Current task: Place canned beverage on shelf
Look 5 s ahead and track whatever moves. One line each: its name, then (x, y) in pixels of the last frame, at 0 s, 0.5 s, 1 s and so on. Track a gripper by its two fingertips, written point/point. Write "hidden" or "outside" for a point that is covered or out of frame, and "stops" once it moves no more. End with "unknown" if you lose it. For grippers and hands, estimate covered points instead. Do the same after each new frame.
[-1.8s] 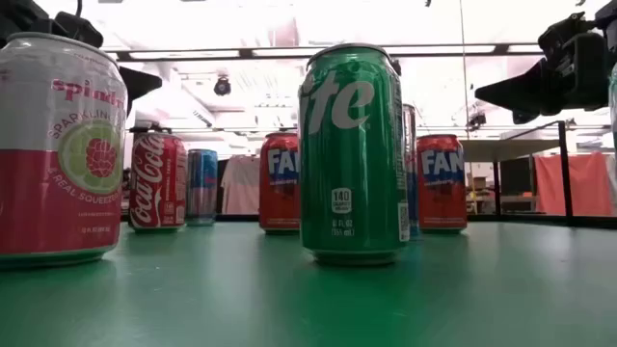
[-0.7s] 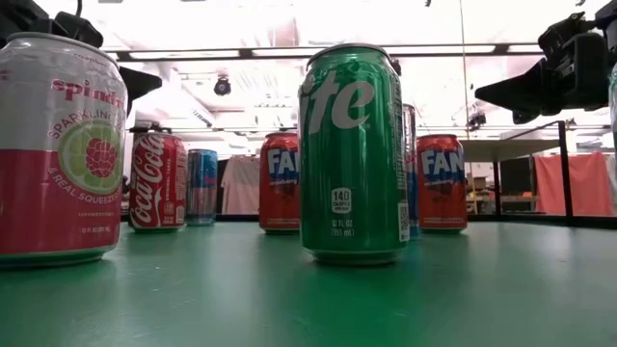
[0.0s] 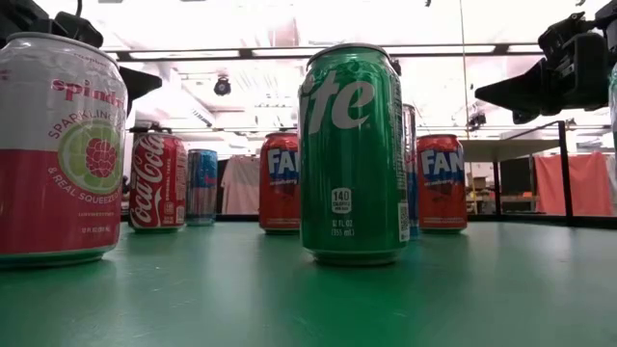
robot's left gripper: (160, 85)/(160, 85) (160, 66)/(160, 66) (152, 25)/(152, 25) (163, 42)/(163, 42) (171, 55)/(171, 55) (170, 47)/(170, 47) (168, 14)/(168, 14) (205, 16)/(205, 16) (200, 52)/(200, 52) (194, 47)/(194, 47) (198, 43)/(198, 43)
robot's right gripper: (474, 109)/(474, 109) (474, 109)/(474, 109) (473, 99)/(473, 99) (469, 46)/(469, 46) (418, 41)/(418, 41) (376, 60)/(376, 60) (334, 59)/(334, 59) (313, 65)/(313, 65) (331, 81)/(331, 81) (298, 71)/(302, 77) (290, 64)/(302, 84)

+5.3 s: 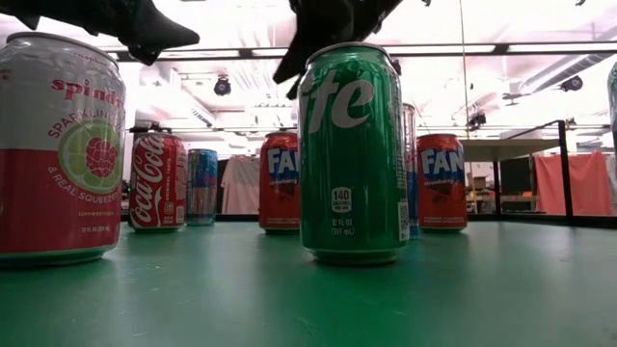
red Fanta can: (282, 183) (282, 183) (282, 183) (282, 183) (282, 183) (282, 183) (270, 133) (308, 53) (359, 77) (380, 97) (385, 120)
robot's right gripper: (275, 76)/(288, 93) (276, 115)/(289, 121) (277, 122)/(291, 130) (280, 133)/(295, 142) (272, 155)/(288, 162) (271, 161)/(287, 167) (256, 101)/(277, 117) (302, 37)/(321, 52) (358, 65)/(374, 70) (375, 77)/(392, 83) (374, 101)/(392, 106)

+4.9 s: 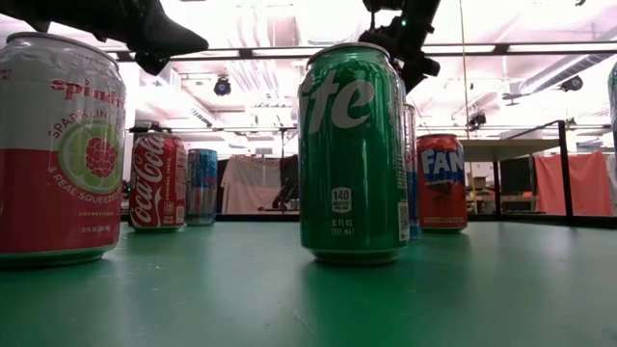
robot's right gripper: (376, 98)/(394, 104) (373, 102)/(391, 108) (373, 105)/(393, 110) (370, 103)/(393, 109) (355, 38)/(377, 51) (372, 28)/(382, 39) (405, 91)/(405, 91) (393, 101)/(393, 101) (389, 101)/(389, 101) (385, 105)/(385, 105) (390, 107)/(390, 107)

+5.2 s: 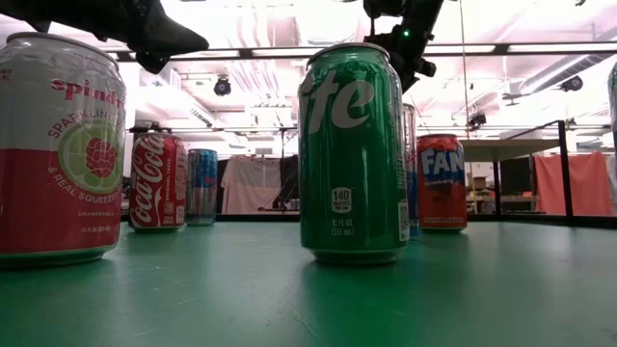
robot's left gripper: (207, 48)/(207, 48) (207, 48)/(207, 48) (207, 48)/(207, 48) (207, 48)/(207, 48) (207, 48)/(207, 48) (207, 48)/(207, 48) (207, 48)/(207, 48) (207, 48)/(207, 48) (208, 47)/(208, 47) (208, 46)/(208, 46) outside
robot's right gripper: (388, 107)/(388, 107) (399, 113)/(399, 113) (390, 111)/(390, 111) (387, 110)/(387, 110) (386, 114)/(386, 114) (386, 115)/(386, 115) (386, 116)/(386, 116) (387, 122)/(387, 122) (375, 85)/(375, 85) (365, 10)/(365, 10) (376, 4)/(376, 4)

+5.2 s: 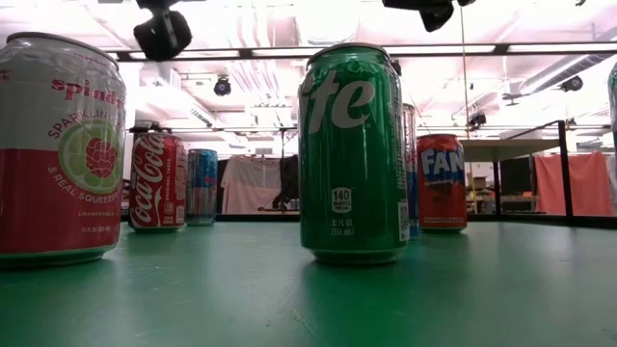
robot's left gripper: outside (68, 23)/(68, 23) outside outside outside outside (122, 3)/outside (132, 9)/outside (126, 10)/outside (131, 10)/outside (110, 68)/(60, 14)
robot's right gripper: outside (387, 4)/(387, 4) outside outside outside (422, 18)/(422, 18) (422, 17)/(422, 17) (420, 13)/(420, 13) stops

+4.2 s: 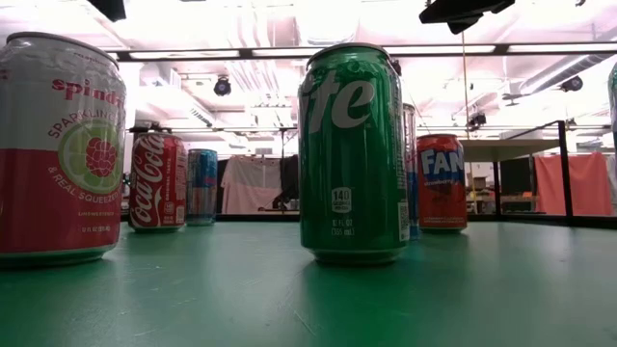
white and pink Spindrift can: (56, 150) (56, 150) (56, 150) (56, 150) (53, 150) (63, 65) (223, 18) (301, 19) (316, 20) (322, 10) (342, 15)
robot's left gripper: (125, 19)/outside (125, 34)/outside (107, 74)/(57, 26) (107, 100)/(63, 67) (98, 130)/(52, 102) (96, 65)/(32, 5) outside outside outside outside outside
robot's right gripper: (419, 13)/(419, 13) (418, 11)/(418, 11) (418, 11)/(418, 11) (418, 11)/(418, 11) (418, 12)/(418, 12) (416, 8)/(415, 8) outside outside/(377, 19) outside/(328, 8) outside/(292, 7) outside/(305, 11)

